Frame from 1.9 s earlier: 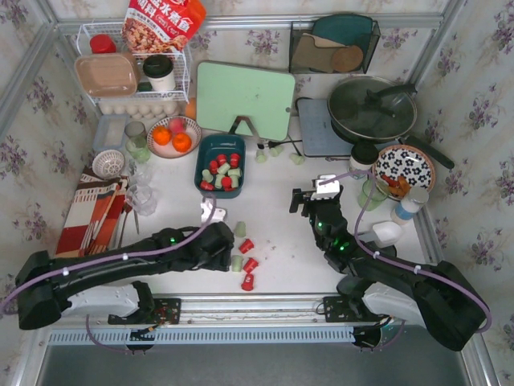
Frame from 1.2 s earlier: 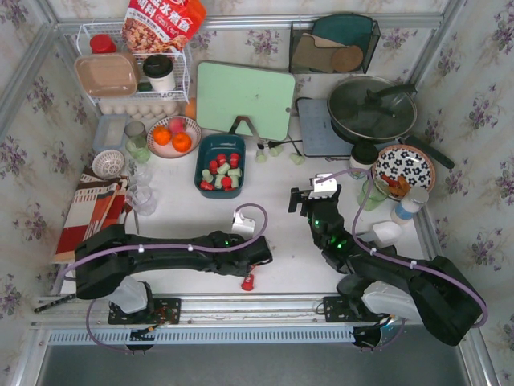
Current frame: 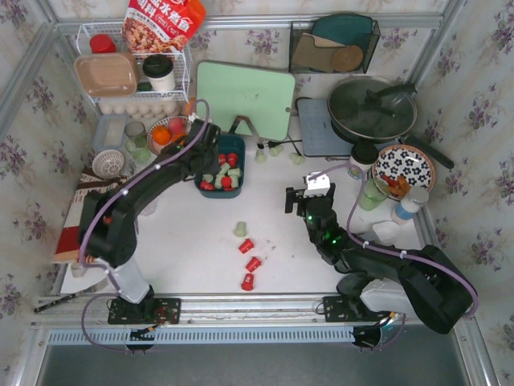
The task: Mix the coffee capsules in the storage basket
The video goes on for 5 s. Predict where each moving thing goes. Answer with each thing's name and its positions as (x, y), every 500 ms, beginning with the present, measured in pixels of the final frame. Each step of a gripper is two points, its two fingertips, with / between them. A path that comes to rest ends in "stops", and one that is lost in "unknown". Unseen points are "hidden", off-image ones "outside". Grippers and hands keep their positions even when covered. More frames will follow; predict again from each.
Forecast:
pale green coffee capsule: (261, 156) (261, 156) (261, 156) hidden hidden hidden hidden hidden (212, 180) stops
robot's left gripper: (213, 169)/(218, 169) (206, 155)/(221, 152) (179, 167)/(196, 162) (158, 223)/(176, 223) (152, 220)/(172, 220) (151, 219)/(170, 220) (151, 219)/(170, 220) (150, 219)/(169, 220) (150, 220)/(170, 220) (162, 222)/(180, 223) (181, 228)/(199, 227)
robot's right gripper: (290, 191)/(317, 187) (286, 190)/(313, 187) (273, 183)/(297, 181) (260, 161)/(281, 161) (258, 153)/(276, 153) (257, 153)/(272, 152) (261, 156)/(270, 156) (230, 150)/(240, 147) (210, 156)/(228, 150) (247, 173)/(267, 166) (281, 193)/(308, 187)

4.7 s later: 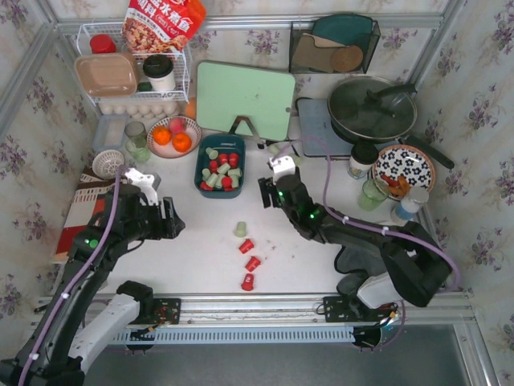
pale green coffee capsule: (240, 229) (240, 229) (240, 229) (239, 228) (239, 215) hidden (222, 148) stops
robot's left gripper: (167, 224)/(185, 225) (200, 225)/(219, 227) (233, 216)/(250, 221) (235, 227)/(244, 230) (236, 202)/(242, 204) (222, 144)/(228, 144) (212, 141)/(233, 139) (183, 166)/(206, 163) (159, 223)/(184, 226) stops
robot's right gripper: (264, 188)/(285, 181) (287, 187)/(315, 184) (294, 183)/(323, 183) (294, 182)/(323, 182) (293, 183)/(322, 183) (291, 184)/(319, 183) (287, 185)/(315, 183) (282, 186)/(308, 183) (280, 172)/(303, 167) (289, 153)/(307, 148) (288, 149)/(302, 142)

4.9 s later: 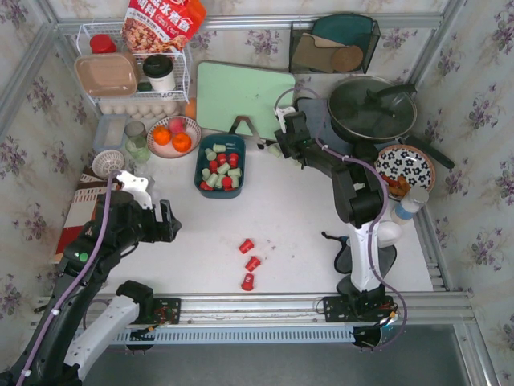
pale green coffee capsule: (296, 159) hidden hidden hidden hidden hidden hidden (226, 156) stops
robot's left gripper: (157, 221)/(181, 224) (157, 221)/(181, 224) (157, 222)/(181, 224) (157, 222)/(181, 224) (157, 222)/(181, 224) (156, 221)/(181, 224) (156, 221)/(181, 224) (158, 221)/(182, 223) (169, 221)/(192, 223) (207, 223)/(229, 232) (232, 236)/(244, 250)
robot's right gripper: (288, 149)/(302, 142) (278, 159)/(291, 150) (286, 156)/(299, 148) (288, 161)/(299, 158) (286, 164)/(293, 162) (223, 153)/(229, 149) (222, 145)/(241, 136) (253, 160)/(276, 149) (297, 181)/(327, 177) (309, 176)/(340, 178) (311, 176)/(342, 179)

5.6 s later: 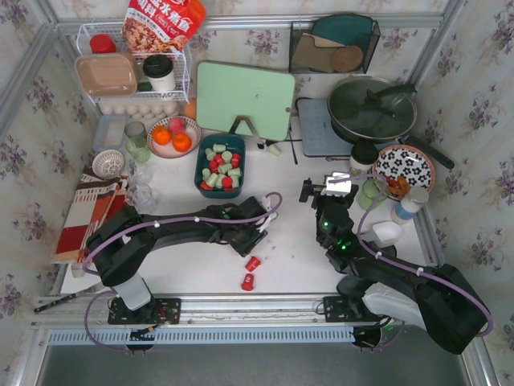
robot's left gripper: (242, 244)/(249, 252) (243, 244)/(246, 248) (236, 226)/(241, 231) (210, 190)/(216, 192) (211, 165)/(217, 165) (214, 155)/(220, 155) (227, 155)/(241, 154) (205, 150)/(225, 148) (168, 187)/(191, 189) (156, 216)/(181, 221) (157, 218)/(184, 225)
robot's right gripper: (310, 178)/(340, 180) (310, 178)/(340, 180) (310, 177)/(340, 180) (309, 177)/(339, 180) (308, 177)/(338, 180) (308, 177)/(338, 179) (307, 178)/(337, 180) (305, 178)/(334, 180) (293, 184)/(322, 182) (281, 176)/(308, 170) (279, 142)/(302, 134)

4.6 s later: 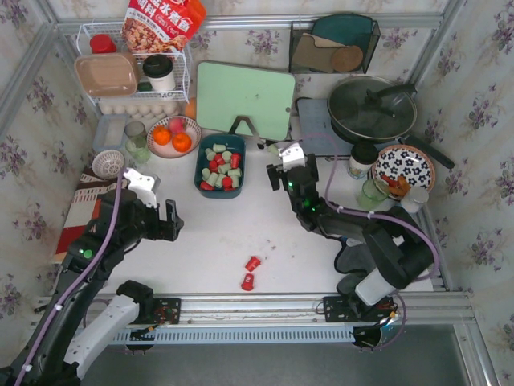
pale green coffee capsule: (274, 150) (274, 150) hidden hidden hidden (269, 150) (265, 149) (240, 135) (230, 141) (230, 146) (233, 148)
robot's right gripper: (278, 169)/(305, 162) (278, 139)/(299, 132) (268, 147)/(284, 139) (267, 154)/(281, 148) (266, 155)/(278, 151) (268, 154)/(276, 151) (266, 155)/(270, 152) (239, 139)/(244, 135) (227, 147)/(231, 142) (227, 152)/(236, 142) (226, 142)/(247, 125)

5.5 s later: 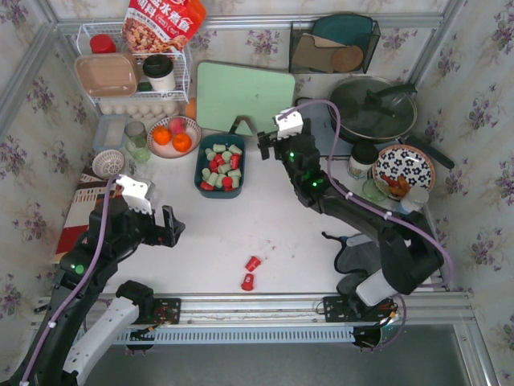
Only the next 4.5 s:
robot's left gripper: (157, 218)/(185, 225) (155, 220)/(183, 224) (193, 232)/(219, 239) (239, 245)/(251, 254) (249, 261)/(257, 269) (253, 266)/(258, 270) (256, 261)/(263, 267) (260, 260)/(267, 267) (260, 241)/(265, 245) (220, 186)/(226, 188)
robot's right gripper: (264, 135)/(293, 126) (296, 178)/(325, 175) (304, 183)/(333, 184) stops

